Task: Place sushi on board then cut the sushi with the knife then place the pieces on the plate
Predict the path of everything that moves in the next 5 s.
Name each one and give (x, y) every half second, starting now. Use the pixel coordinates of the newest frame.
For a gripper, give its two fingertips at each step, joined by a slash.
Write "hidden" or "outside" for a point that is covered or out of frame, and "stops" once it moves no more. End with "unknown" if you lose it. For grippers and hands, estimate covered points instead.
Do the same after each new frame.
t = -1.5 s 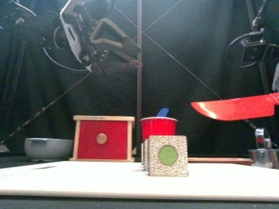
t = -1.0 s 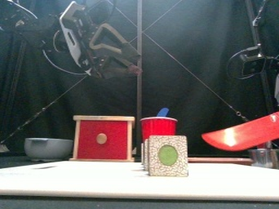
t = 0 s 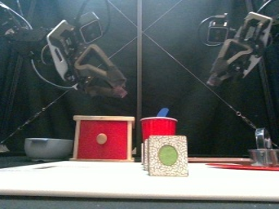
sushi piece with red centre: (152, 154) (152, 154) (152, 154) (153, 150) (154, 147) (169, 146) (188, 145) (198, 151) (199, 154) stops
robot's left gripper: (115, 97)/(111, 83) (96, 111)/(92, 98) (95, 113)/(91, 100) (94, 114)/(90, 102) (93, 115)/(89, 103) (93, 115)/(89, 103) (94, 115)/(90, 104) stops
robot's right gripper: (211, 72)/(207, 89) (171, 96)/(170, 109) (144, 119)/(145, 128) (143, 134)/(145, 141) (146, 144)/(147, 147) (172, 111)/(172, 116) (184, 129)/(186, 132) (190, 149)/(193, 151) (187, 106)/(185, 117) (169, 102)/(166, 117) (151, 121)/(150, 132)

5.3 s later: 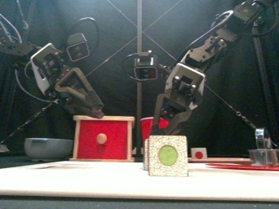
sushi piece with green centre: (156, 154) (175, 130) (200, 121) (220, 139) (221, 155) stops
sushi piece with red centre: (160, 155) (160, 155) (160, 155) (160, 155) (160, 155) (160, 155) (160, 155) (160, 155) (166, 152) (195, 145) (224, 137)
robot's left gripper: (93, 117)/(90, 105) (93, 117)/(90, 105) (93, 117)/(90, 106) (96, 115)/(93, 103) (96, 114)/(94, 102) (99, 112)/(96, 100) stops
robot's right gripper: (147, 135)/(147, 144) (156, 135)/(154, 140) (195, 109)/(195, 115) (210, 137)/(213, 140) (204, 134)/(207, 139) (196, 85)/(188, 103) (175, 106)/(167, 123) (154, 128)/(149, 140) (157, 133)/(154, 139) (192, 111)/(191, 118) (217, 132)/(219, 134)

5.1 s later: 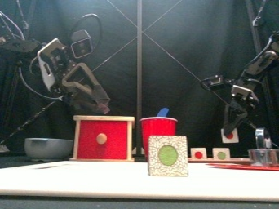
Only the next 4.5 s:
sushi piece with red centre: (230, 135) (236, 146) (241, 155) stops
sushi piece with green centre: (168, 156) (168, 156) (168, 156) (168, 156) (168, 156) (168, 156) (177, 130) (190, 117) (205, 134) (212, 151)
robot's right gripper: (220, 136)/(223, 138) (226, 143)/(230, 146) (211, 85)/(207, 99) (206, 59)/(194, 85) (188, 83)/(173, 111) (166, 124)/(153, 141) (164, 119)/(160, 128) (185, 111)/(185, 117) (200, 136)/(203, 138) (204, 149)/(209, 151)

